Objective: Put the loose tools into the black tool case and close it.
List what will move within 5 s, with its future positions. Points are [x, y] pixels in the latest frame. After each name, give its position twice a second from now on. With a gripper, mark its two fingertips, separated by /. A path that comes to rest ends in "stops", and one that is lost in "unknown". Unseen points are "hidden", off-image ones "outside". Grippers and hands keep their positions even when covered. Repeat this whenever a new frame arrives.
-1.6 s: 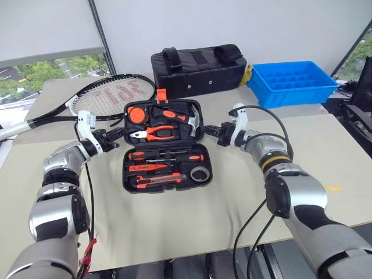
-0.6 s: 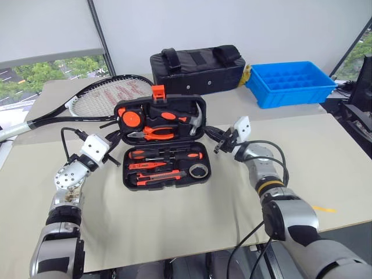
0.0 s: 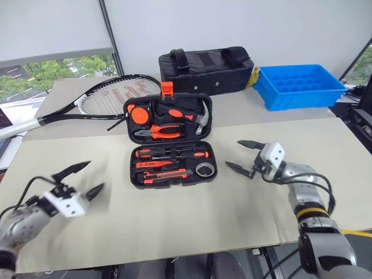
black tool case with orange latch: [170, 141] [171, 145] [171, 147] [170, 147] [169, 148] [169, 149] [169, 154] [168, 159] stops
left gripper: [91, 161]/[105, 183] [106, 138]/[122, 148] [117, 125]/[132, 129] [122, 127]/[132, 131] [128, 129]/[132, 133] [131, 132]/[133, 135] [130, 136]/[132, 139] [128, 140]/[130, 142] stops
right gripper: [224, 162]/[237, 141] [219, 139]/[233, 129] [213, 126]/[225, 122] [205, 127]/[213, 124] [197, 129]/[201, 126] [194, 132]/[196, 129] [197, 135]/[200, 132] [203, 135]/[206, 132] [200, 134]/[203, 131] [197, 134]/[200, 131] [196, 135]/[198, 132]

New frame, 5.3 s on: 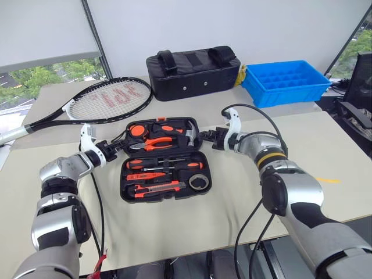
black tool case with orange latch: [166, 160] [166, 147] [166, 141] [165, 151] [168, 151] [170, 145] [170, 141] [172, 142] stops
left gripper: [127, 141]/[128, 144] [126, 128]/[128, 132] [124, 121]/[126, 124] [118, 141]/[123, 143] [130, 133]/[135, 142] [148, 115]/[155, 126] [178, 122]/[184, 133] [177, 132]/[182, 140] stops
right gripper: [197, 135]/[199, 133] [199, 127]/[201, 123] [202, 125]/[205, 121] [206, 135]/[210, 132] [209, 144]/[213, 136] [207, 143]/[213, 136] [209, 138]/[217, 134] [199, 154]/[208, 148] [190, 160]/[200, 154] [191, 161]/[196, 158] [188, 165]/[195, 161]

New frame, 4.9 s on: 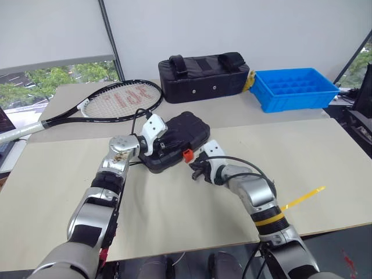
left gripper: [178, 133]/[184, 141] [178, 133]/[183, 141] [177, 133]/[183, 141] [177, 133]/[183, 141] [177, 133]/[183, 141] [177, 133]/[183, 141] [177, 133]/[183, 141] [177, 133]/[183, 141] [176, 133]/[181, 141] [171, 131]/[177, 140] [167, 130]/[173, 139]
right gripper: [188, 164]/[195, 160] [188, 168]/[194, 164] [183, 165]/[189, 162] [182, 162]/[187, 159] [183, 161]/[189, 158] [184, 161]/[190, 157] [183, 159]/[190, 156] [188, 163]/[191, 157] [185, 163]/[189, 156] [190, 155]/[194, 149] [195, 148]/[198, 142]

